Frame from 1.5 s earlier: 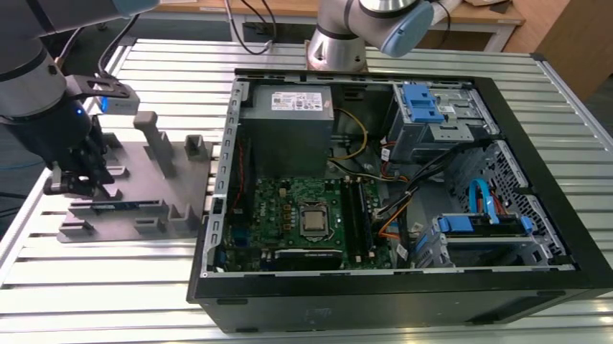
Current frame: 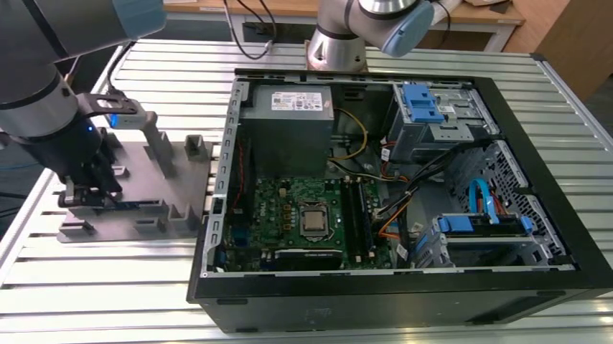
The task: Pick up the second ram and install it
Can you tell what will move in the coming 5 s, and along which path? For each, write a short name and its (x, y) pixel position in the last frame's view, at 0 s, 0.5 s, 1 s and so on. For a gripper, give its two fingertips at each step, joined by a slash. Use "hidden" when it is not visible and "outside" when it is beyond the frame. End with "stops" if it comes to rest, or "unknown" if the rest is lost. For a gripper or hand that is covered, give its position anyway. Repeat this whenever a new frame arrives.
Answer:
RAM stick: (117, 206) (117, 206) (117, 206) (117, 206) (117, 206) (117, 206) (117, 205) (117, 205) (117, 205) (113, 201) (108, 196)
gripper: (114, 192)/(111, 206) (117, 195)/(114, 209) (119, 198)/(116, 212) (120, 199)/(117, 213) (120, 200)/(117, 212) (119, 204)/(118, 207) (119, 205)/(118, 207) (119, 205)/(119, 207) (119, 205)/(119, 207) (117, 202)/(116, 204) (111, 194)/(110, 197)

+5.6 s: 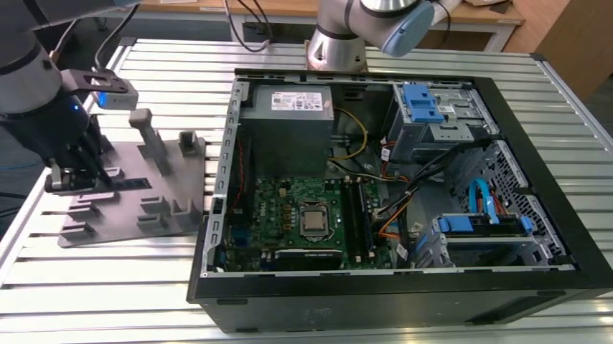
RAM stick: (102, 187) (98, 182) (95, 178) (92, 173) (88, 169) (83, 164) (79, 159) (74, 155) (70, 151) (66, 148) (62, 143)
gripper: (104, 186)/(104, 188) (100, 180)/(99, 183) (96, 176)/(95, 178) (93, 171)/(92, 174) (90, 167)/(89, 170) (86, 162)/(85, 165) (82, 157)/(81, 160) (78, 153)/(78, 156) (76, 150)/(75, 153) (73, 146)/(72, 149) (69, 141)/(68, 144)

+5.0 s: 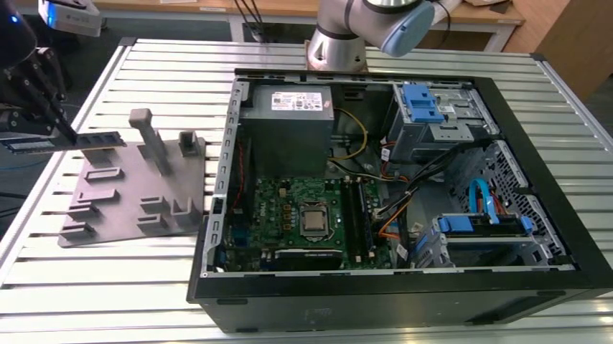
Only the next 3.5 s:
RAM stick: (62, 143) (57, 136) (51, 128) (45, 120) (40, 113) (39, 112) (53, 112) (67, 113)
gripper: (69, 141)/(68, 144) (63, 134)/(62, 137) (57, 127)/(56, 130) (51, 119)/(50, 122) (45, 111)/(44, 114) (45, 111)/(44, 113) (59, 111)/(58, 114) (78, 111)/(77, 114)

